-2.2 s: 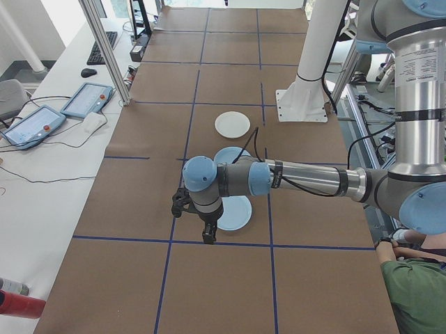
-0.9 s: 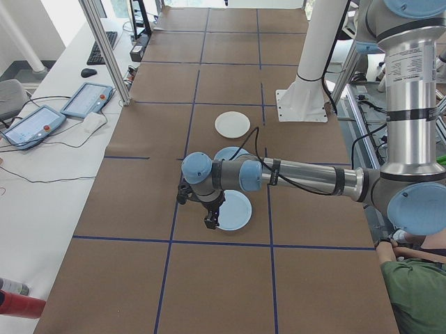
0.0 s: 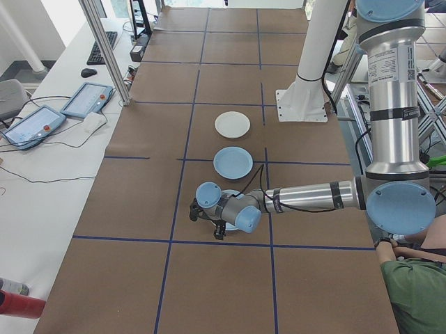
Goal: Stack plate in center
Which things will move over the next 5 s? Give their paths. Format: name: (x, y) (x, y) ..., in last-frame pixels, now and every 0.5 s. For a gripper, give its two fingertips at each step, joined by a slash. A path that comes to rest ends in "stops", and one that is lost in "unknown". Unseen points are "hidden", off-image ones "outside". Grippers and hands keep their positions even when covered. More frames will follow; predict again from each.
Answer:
light blue plate: (231, 209) (231, 207) (231, 204) (232, 195) (233, 183) (233, 168) (232, 163) stops
robot gripper: (218, 239)/(222, 235) (221, 239)/(224, 234) (223, 237)/(226, 232) (224, 228)/(227, 224) (225, 216)/(228, 211) (225, 199)/(228, 195) (225, 189)/(228, 184) (226, 179)/(229, 174) (225, 170)/(228, 166) (223, 161)/(227, 158) (224, 148)/(227, 145)

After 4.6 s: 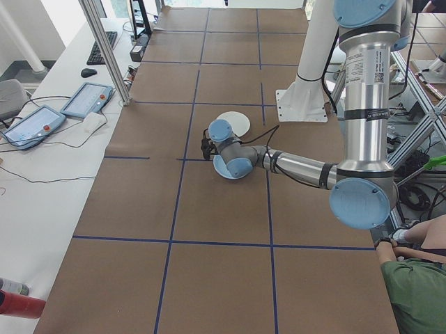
white plate: (232, 125) (232, 125) (232, 124) (232, 124) (232, 124) (232, 129) (233, 134) (233, 141) (233, 150) (233, 159) (233, 159)
robot gripper: (223, 159)/(226, 156) (224, 145)/(228, 142) (225, 136)/(229, 133) (226, 135)/(229, 132) (227, 136)/(230, 133) (227, 142)/(231, 138) (228, 148)/(232, 144) (228, 155)/(232, 151) (227, 168)/(230, 164) (226, 180)/(229, 176) (225, 180)/(228, 176)

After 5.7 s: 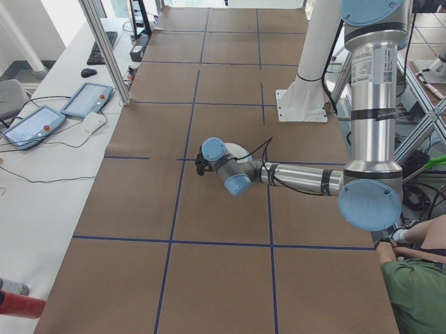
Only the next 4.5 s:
robot gripper: (225, 180)/(228, 175) (223, 183)/(226, 179) (221, 187)/(224, 183) (214, 198)/(218, 194) (199, 228)/(203, 224) (196, 256)/(199, 251) (197, 259)/(200, 253) (199, 261)/(201, 255) stops

